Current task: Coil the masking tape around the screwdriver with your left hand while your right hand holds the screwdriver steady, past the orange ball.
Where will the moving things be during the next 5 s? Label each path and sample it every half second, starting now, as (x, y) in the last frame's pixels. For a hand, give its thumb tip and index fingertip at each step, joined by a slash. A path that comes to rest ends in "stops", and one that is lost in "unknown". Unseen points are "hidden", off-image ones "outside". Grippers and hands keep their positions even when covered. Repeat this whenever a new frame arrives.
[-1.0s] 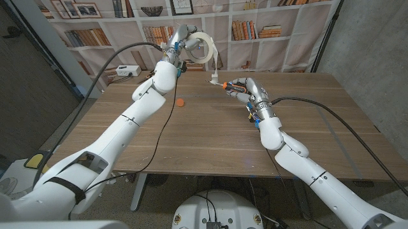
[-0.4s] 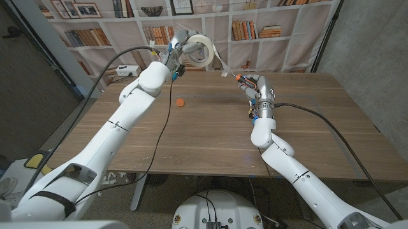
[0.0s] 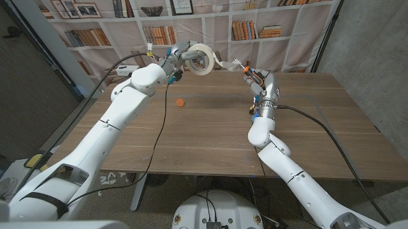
roll of masking tape: (200, 59) (203, 67) (205, 73) (203, 72) (199, 70) (197, 64) (200, 57) (205, 55) (210, 55) (208, 62) (204, 71)
orange and black screwdriver: (250, 73) (254, 68) (257, 64) (252, 66) (243, 72) (236, 79) (233, 84) (235, 83) (238, 81) (241, 78) (244, 76)
left hand: (201, 54)/(203, 47) (205, 61)/(205, 55) (207, 67)/(206, 61) (205, 67)/(204, 61) (201, 64)/(200, 59) (200, 59)/(199, 53) (202, 51)/(201, 47) (205, 49)/(206, 44) (208, 48)/(211, 43) (207, 56)/(208, 51) (205, 65)/(204, 60)
right hand: (244, 77)/(249, 70) (247, 72)/(254, 64) (250, 68)/(257, 60) (246, 71)/(253, 62) (238, 78)/(243, 69) (232, 85)/(236, 76) (229, 91)/(232, 81) (230, 90)/(233, 80) (232, 87)/(236, 78) (235, 84)/(239, 75) (237, 80)/(242, 72)

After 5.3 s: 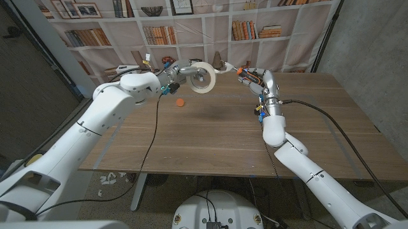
roll of masking tape: (201, 78) (197, 82) (194, 86) (193, 89) (192, 95) (190, 100) (189, 104) (187, 107) (190, 113) (195, 116) (199, 116)
orange and black screwdriver: (245, 74) (244, 74) (240, 76) (233, 84) (230, 91) (229, 97) (228, 101) (229, 102) (231, 107) stops
left hand: (203, 71)/(201, 66) (197, 75)/(197, 73) (194, 79)/(196, 78) (194, 83)/(196, 83) (194, 89)/(195, 91) (193, 96)/(194, 96) (191, 103)/(193, 98) (189, 105)/(191, 100) (192, 102)/(192, 93) (201, 97)/(197, 85) (209, 90)/(201, 79)
right hand: (239, 78)/(244, 70) (238, 79)/(243, 70) (235, 82)/(239, 73) (231, 91)/(232, 80) (229, 97)/(229, 87) (228, 102)/(228, 94) (229, 106)/(227, 98) (233, 108)/(228, 99) (232, 109)/(231, 95) (229, 105)/(233, 91) (227, 95)/(234, 84)

